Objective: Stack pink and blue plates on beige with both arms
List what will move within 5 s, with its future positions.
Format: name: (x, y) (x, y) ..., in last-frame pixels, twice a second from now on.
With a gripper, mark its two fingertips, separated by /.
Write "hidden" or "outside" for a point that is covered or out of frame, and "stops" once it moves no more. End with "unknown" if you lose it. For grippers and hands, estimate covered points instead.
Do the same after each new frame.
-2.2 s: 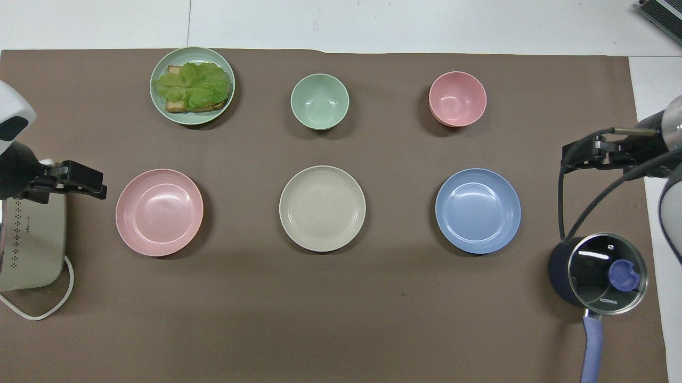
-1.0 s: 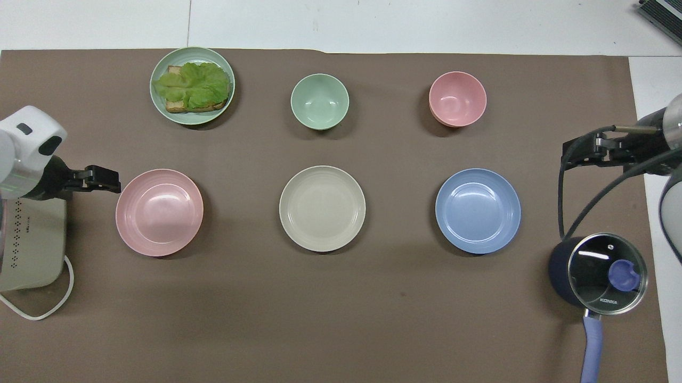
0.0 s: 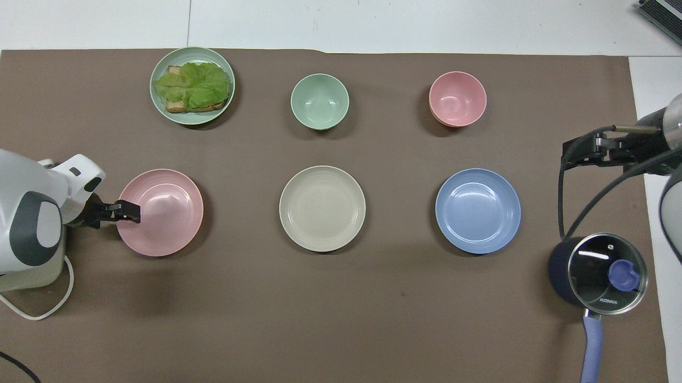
pink plate: (160, 212) (162, 212) (165, 208) (178, 193) (263, 195) (314, 201) (319, 206) stops
robot's left gripper: (137, 218)/(99, 224) (132, 220)/(116, 223) (123, 219)/(120, 219) (135, 197)/(133, 197) (252, 198)/(249, 199) (271, 204)/(268, 205) (276, 194)/(244, 202) (188, 164)/(147, 174) (101, 162)/(52, 170) (92, 162)/(40, 169) (92, 165)/(39, 172)
robot's right gripper: (625, 170)/(566, 163) (625, 170)/(566, 163) (625, 170)/(566, 163) (625, 170)/(566, 163) (626, 170)/(567, 163) (626, 170)/(567, 163) (631, 170)/(572, 163) (593, 171)/(543, 163) (560, 198)/(524, 192) (527, 211)/(503, 207) (519, 211)/(511, 209)

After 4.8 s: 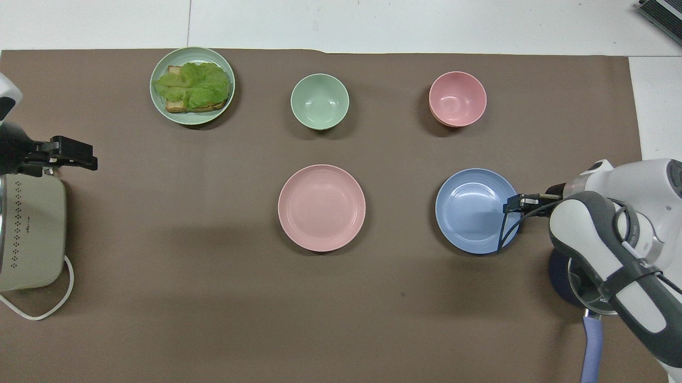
blue plate: (478, 211) (474, 205) (454, 196) (375, 180) (329, 196) (323, 202) stops
robot's right gripper: (525, 211)/(507, 209) (516, 209)/(515, 209) (495, 183)/(494, 183) (418, 186)/(416, 186) (373, 211)/(371, 211) (369, 210)/(368, 210) (378, 213)/(361, 208) (432, 200)/(393, 191) (568, 182)/(520, 172) (637, 182)/(579, 171) (631, 175)/(572, 165)

